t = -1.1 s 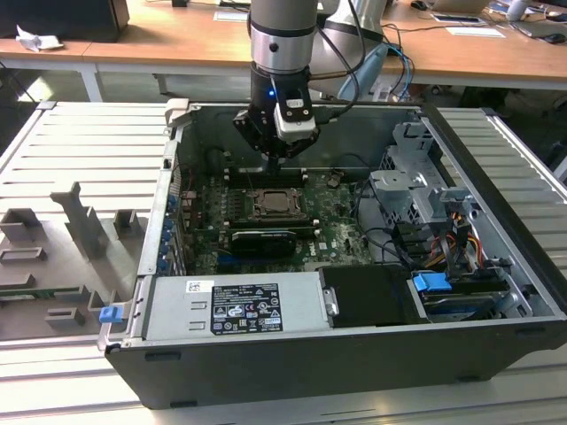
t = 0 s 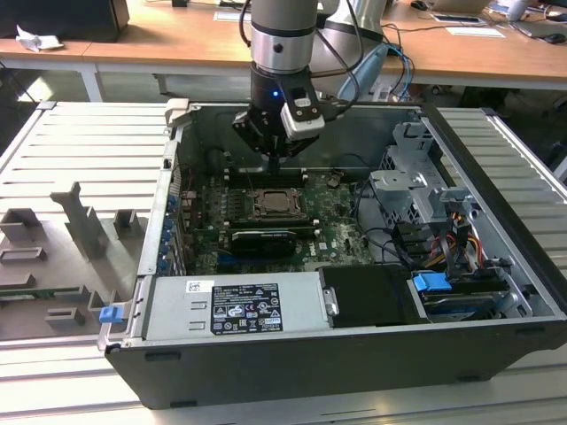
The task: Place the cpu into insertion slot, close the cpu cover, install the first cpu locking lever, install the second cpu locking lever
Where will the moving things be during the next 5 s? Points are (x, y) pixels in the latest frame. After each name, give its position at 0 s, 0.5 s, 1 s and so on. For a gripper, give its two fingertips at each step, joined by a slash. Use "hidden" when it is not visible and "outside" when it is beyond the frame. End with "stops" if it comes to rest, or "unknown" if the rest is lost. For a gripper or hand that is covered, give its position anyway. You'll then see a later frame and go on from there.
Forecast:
gripper: (274, 174)/(274, 174) (274, 174)/(274, 174) (274, 174)/(274, 174) (272, 172)/(272, 172) (262, 171)/(262, 171) (249, 172)/(248, 172) (243, 172)/(242, 172) (240, 173)/(239, 173) (238, 170)/(238, 170) (238, 168)/(238, 168) (248, 168)/(248, 168)

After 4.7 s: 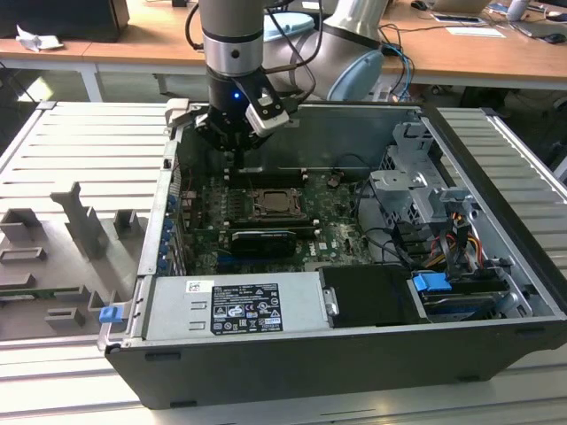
metal cpu locking lever: (249, 179) (260, 179) (272, 181) stops
gripper: (240, 168)/(240, 168) (256, 169)/(255, 169) (266, 170)/(266, 170) (267, 168)/(266, 168) (270, 172)/(270, 172) (272, 177)/(272, 177) (275, 177)/(274, 177) (277, 178)/(276, 178) (278, 178)/(277, 178) stops

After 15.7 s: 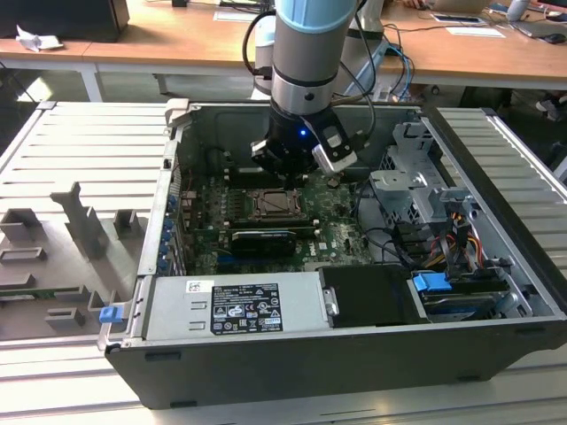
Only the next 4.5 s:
gripper: (289, 188)/(289, 188) (289, 189)/(289, 189) (290, 196)/(289, 196) (289, 202)/(289, 202) (274, 206)/(274, 206) (268, 213)/(267, 213) (262, 213)/(262, 213) (260, 216)/(260, 216) stops

